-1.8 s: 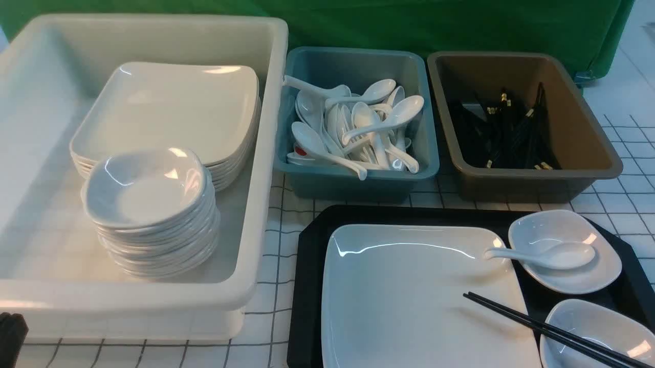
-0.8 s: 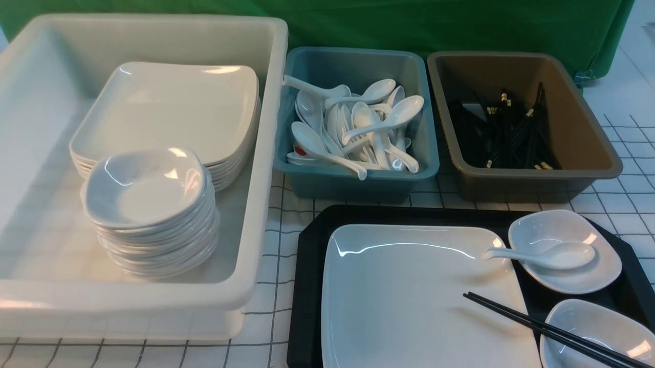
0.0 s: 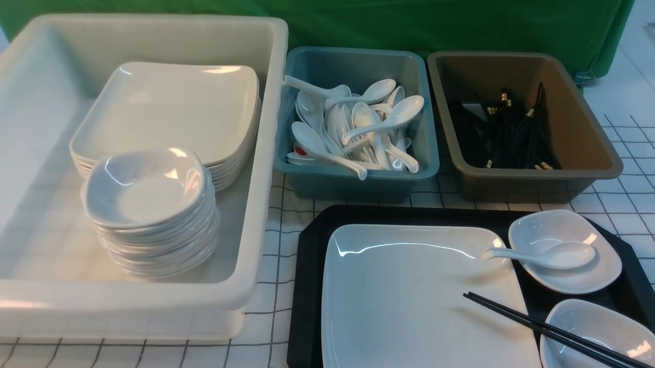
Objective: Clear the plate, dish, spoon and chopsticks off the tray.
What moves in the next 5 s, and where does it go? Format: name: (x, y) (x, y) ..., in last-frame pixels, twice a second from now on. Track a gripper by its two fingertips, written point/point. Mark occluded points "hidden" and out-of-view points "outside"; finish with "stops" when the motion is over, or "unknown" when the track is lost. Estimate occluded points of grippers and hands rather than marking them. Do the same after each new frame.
white soup spoon: (549, 256) (549, 256) (549, 256) (549, 256) (549, 256) (563, 276) (564, 282) (542, 245) (424, 128) (394, 103) (388, 133)
pair of black chopsticks: (559, 333) (559, 333) (559, 333) (559, 333) (559, 333) (558, 335) (529, 347) (507, 360) stops
small white dish: (565, 251) (565, 251) (565, 251) (565, 251) (565, 251) (581, 264) (589, 275) (576, 273) stops
small white dish: (600, 340) (600, 340) (600, 340) (600, 340) (600, 340) (601, 345) (602, 355) stops
robot's left gripper: outside (148, 206)/(149, 206) (293, 219)/(293, 219) (398, 252)/(398, 252) (392, 225)/(392, 225) (390, 223)/(391, 224) (392, 214)/(393, 215) (390, 210)/(390, 211) (263, 125)/(264, 125) (241, 115)/(242, 116) (241, 135)/(242, 135)
robot's right gripper: outside outside (584, 255)/(585, 255) (491, 263)/(516, 239) (474, 265)/(497, 238) (486, 270)/(500, 248) (487, 239)/(492, 231) (480, 185)/(487, 177) (394, 38)/(403, 33) (368, 9)/(387, 2) (410, 51)/(418, 44)

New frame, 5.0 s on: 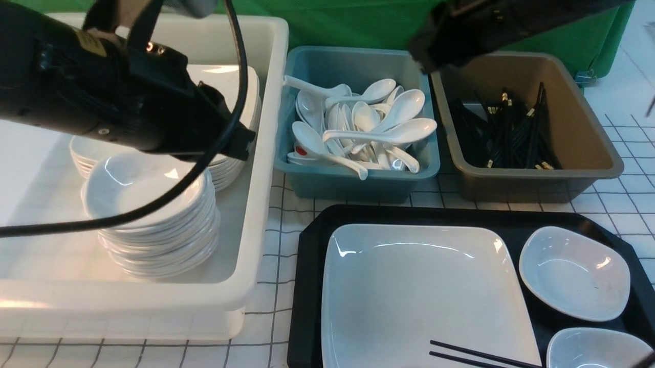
pair of black chopsticks: (507, 361) (507, 361) (507, 361) (507, 361) (516, 355) (524, 334) (559, 274) (569, 136) (549, 79) (517, 113) (501, 131)
robot's left gripper: (241, 135)/(242, 135) (344, 250)/(345, 251) (386, 300)/(387, 300) (385, 303)/(385, 304) (376, 327)/(376, 328) (378, 321)/(379, 322) (392, 273)/(392, 274) (401, 61)/(402, 62) (412, 138)/(412, 139) (402, 148)/(403, 149) (370, 234)/(371, 235)
robot's right gripper: (410, 51)/(418, 44) (566, 252)/(569, 248) outside outside/(593, 359) outside/(588, 362) outside (580, 335)/(585, 325) (571, 84)/(582, 78) (535, 88)/(544, 85) (542, 128)/(568, 123) (564, 296)/(586, 284)

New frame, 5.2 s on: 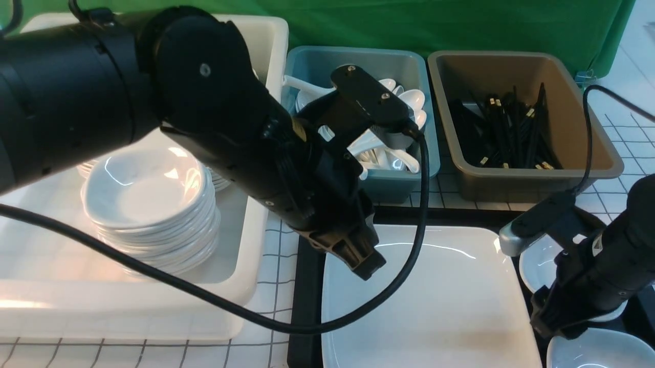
small white dish: (575, 273) (581, 277) (532, 147) (246, 63) (128, 131) (140, 183) (143, 181) hidden hidden hidden hidden
small white dish: (602, 359) (602, 359) (602, 359) (602, 359) (602, 359) (602, 359) (602, 359) (602, 359) (602, 359) (602, 359) (486, 224)
robot's left gripper: (370, 240)/(371, 241) (370, 245)/(371, 246) (327, 182)/(328, 183) (0, 79)/(2, 79) outside outside (175, 142)/(176, 143) (375, 310)/(376, 311) (384, 307)/(385, 308) (375, 303)/(376, 304) (325, 252)/(326, 253)
robot's right gripper: (541, 327)/(567, 304) (551, 315)/(562, 303) (543, 188)/(546, 186) (231, 73)/(233, 70) (111, 146)/(113, 143) (112, 169)/(145, 130) (396, 63)/(399, 60) outside/(645, 362) outside outside (572, 293)/(577, 291)

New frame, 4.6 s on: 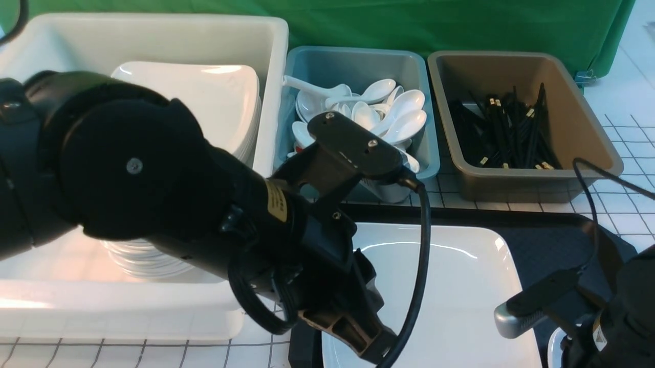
small white dish: (602, 359) (457, 191) (282, 101) (141, 135) (133, 168) (139, 176) stops
white square plate: (427, 305) (427, 305) (427, 305) (427, 305) (427, 305) (427, 305) (427, 305) (427, 305) (427, 305) (423, 305) (442, 282)
robot's left gripper: (374, 303)/(375, 304) (291, 208)/(292, 209) outside outside outside (72, 125)/(73, 125) (279, 197)/(280, 197) (315, 248)/(315, 249) (319, 228)/(320, 228) (319, 215)/(320, 216) (302, 216)/(303, 216)
robot's right gripper: outside (555, 224)/(559, 222) (230, 97)/(233, 94) (141, 134)/(145, 131) (123, 161)/(150, 135) (270, 63)/(273, 61) (552, 199)/(552, 199) (505, 236)/(533, 239) (485, 236)/(512, 241) (470, 253)/(485, 252) (500, 215)/(505, 214)

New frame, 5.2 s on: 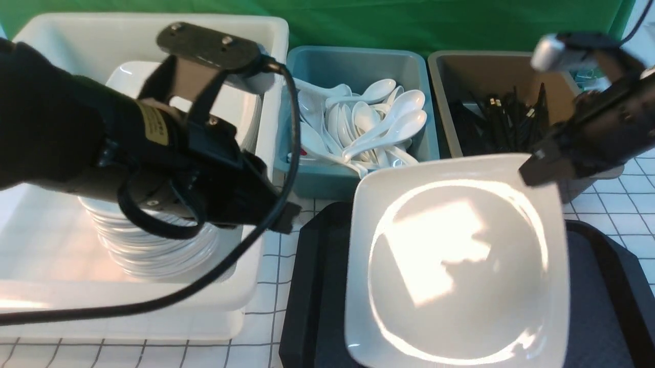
white square plate: (457, 266) (413, 111) (243, 31) (171, 39) (160, 60) (166, 73) (179, 80) (143, 112) stops
robot's left gripper: (271, 198)/(272, 199) (141, 107)/(143, 108) (22, 87)/(24, 86) outside (0, 93)/(1, 92) (0, 93)/(1, 92) (1, 92)/(2, 92) (1, 93)/(2, 92) outside (15, 86)/(16, 86) (41, 117)/(42, 117)
robot's right gripper: (526, 176)/(529, 175) outside outside outside outside outside outside outside outside outside outside

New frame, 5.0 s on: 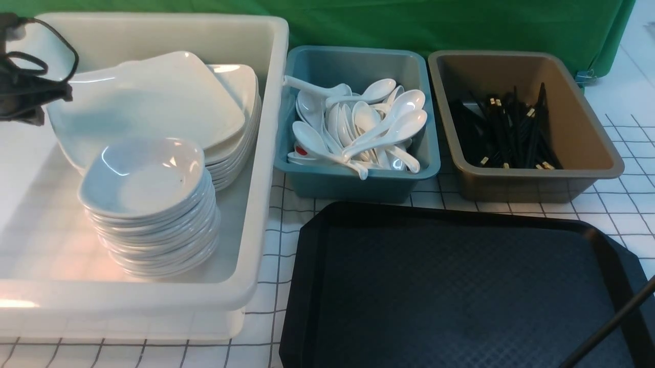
white square plate: (143, 112) (167, 109) stops
robot's left gripper: (41, 117)/(42, 117) (95, 82)/(96, 82) (115, 99)/(116, 99) (64, 167)/(65, 167) (94, 171)/(95, 171) (55, 125)/(56, 125) (99, 10)/(101, 10) (153, 119)/(154, 119) (94, 289)/(95, 289) (87, 285)/(88, 285) (84, 282)/(86, 283)

